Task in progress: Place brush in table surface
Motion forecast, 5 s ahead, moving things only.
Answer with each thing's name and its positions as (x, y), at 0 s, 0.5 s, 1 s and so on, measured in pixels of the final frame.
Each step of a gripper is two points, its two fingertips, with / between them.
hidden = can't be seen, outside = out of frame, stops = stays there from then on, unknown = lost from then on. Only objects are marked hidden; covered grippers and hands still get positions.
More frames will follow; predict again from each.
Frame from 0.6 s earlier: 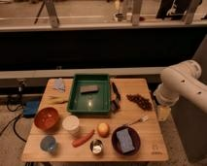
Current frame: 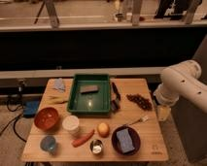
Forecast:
robot's right gripper: (160, 120)/(153, 97) (160, 120)/(153, 97) (156, 118)/(148, 95) (151, 115)/(142, 93) (144, 112)/(133, 90) (138, 109)/(127, 88) (135, 108)/(123, 87) (131, 105)/(119, 86) (127, 103)/(115, 84) (124, 101)/(112, 83) (126, 105)/(113, 90)

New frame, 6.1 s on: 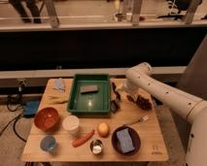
black-handled dish brush: (116, 98) (116, 98) (117, 98) (118, 98) (118, 98) (119, 98) (120, 99) (122, 99) (123, 99) (124, 96) (127, 95)
robot's right gripper: (133, 101)/(115, 92) (133, 102)/(115, 96) (133, 103)/(115, 98) (131, 104)/(113, 100) (129, 105)/(110, 100) (125, 105)/(113, 102) (120, 103)/(117, 103) (123, 103)/(119, 102) (128, 104)/(117, 101) (126, 100)/(125, 99) (127, 99)/(126, 98)

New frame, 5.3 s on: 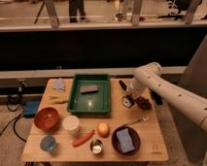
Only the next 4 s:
black-handled dish brush: (127, 94) (129, 91) (131, 87) (129, 88) (127, 90) (124, 92) (122, 97) (121, 101) (120, 102)
robot's right gripper: (128, 97)/(127, 97) (130, 94)/(129, 94) (134, 88)/(133, 88) (136, 86)/(135, 85) (131, 89)/(130, 89) (125, 95)/(124, 95) (122, 100)/(121, 100) (123, 106)/(118, 103) (129, 108)/(113, 100)

